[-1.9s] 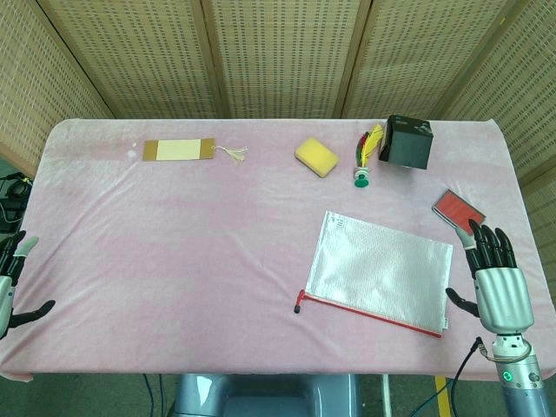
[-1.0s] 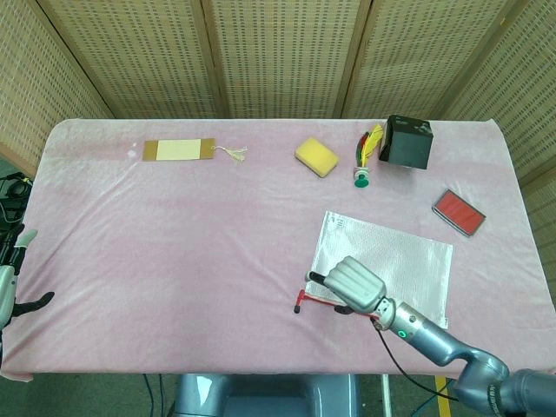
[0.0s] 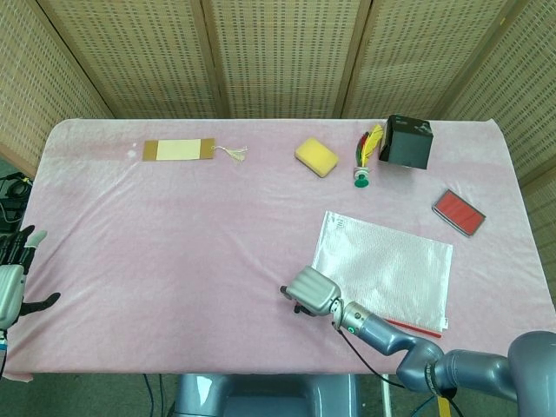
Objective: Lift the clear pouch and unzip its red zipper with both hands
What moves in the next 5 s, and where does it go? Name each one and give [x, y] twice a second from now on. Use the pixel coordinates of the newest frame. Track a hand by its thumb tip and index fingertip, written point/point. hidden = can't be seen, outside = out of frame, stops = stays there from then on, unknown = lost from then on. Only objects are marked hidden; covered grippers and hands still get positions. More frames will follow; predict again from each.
clear pouch with red zipper: [381, 272] [381, 272] [381, 272] [381, 272] [381, 271] [371, 268] [354, 262] [340, 259] [324, 259] [315, 258] [312, 257]
left robot hand: [59, 295]/[46, 232] [61, 295]/[48, 233] [60, 295]/[47, 233] [61, 295]/[49, 232] [62, 295]/[50, 233] [63, 296]/[50, 233] [64, 296]/[52, 233] [103, 280]/[103, 220] [165, 261]/[178, 206] [207, 266]/[221, 220] [242, 272]/[249, 235]
right robot hand: [297, 308]/[285, 294] [297, 308]/[289, 296] [298, 307]/[290, 297] [300, 304]/[294, 297] [298, 298]/[294, 293] [296, 286]/[292, 281] [291, 269]/[288, 264] [281, 264]/[278, 258] [266, 263]/[263, 257] [257, 260]/[254, 254] [253, 257]/[250, 251]

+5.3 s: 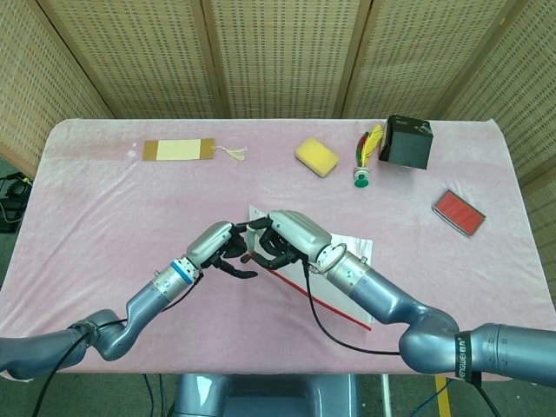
clear pouch with red zipper: [311, 256] [312, 256] [314, 255] [308, 249] [301, 239] [291, 232] [274, 225] [264, 217] [260, 209] stops
left robot hand: [256, 275]/[253, 242] [262, 264]/[255, 247] [261, 255]/[261, 246] [261, 242]/[263, 234] [260, 235]/[262, 228] [257, 225]/[259, 218] [244, 210]/[244, 203] [229, 196]/[228, 189] [217, 185]/[215, 177] stops
right robot hand: [253, 255]/[250, 248] [256, 254]/[254, 248] [264, 253]/[262, 247] [279, 258]/[276, 252] [283, 259]/[280, 254] [292, 260]/[289, 255] [310, 261]/[307, 256] [328, 262]/[326, 257] [346, 261]/[343, 255] [347, 260]/[345, 255] [352, 265]/[346, 249]

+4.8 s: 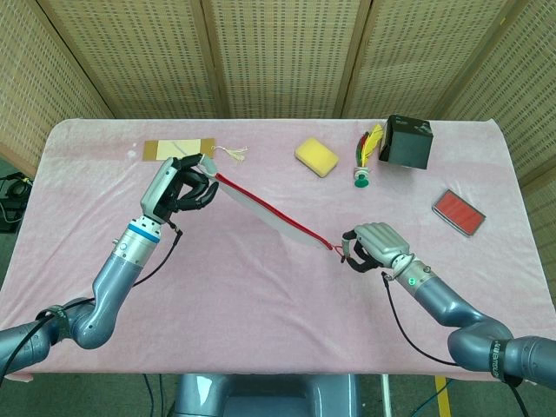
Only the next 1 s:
clear pouch with red zipper: [260, 209] [261, 216] [213, 257]
left robot hand: [217, 183]/[215, 175] [220, 193]/[220, 182] [178, 203]/[157, 125]
right robot hand: [348, 260]/[347, 255] [356, 272]/[344, 241] [381, 261]/[366, 200]

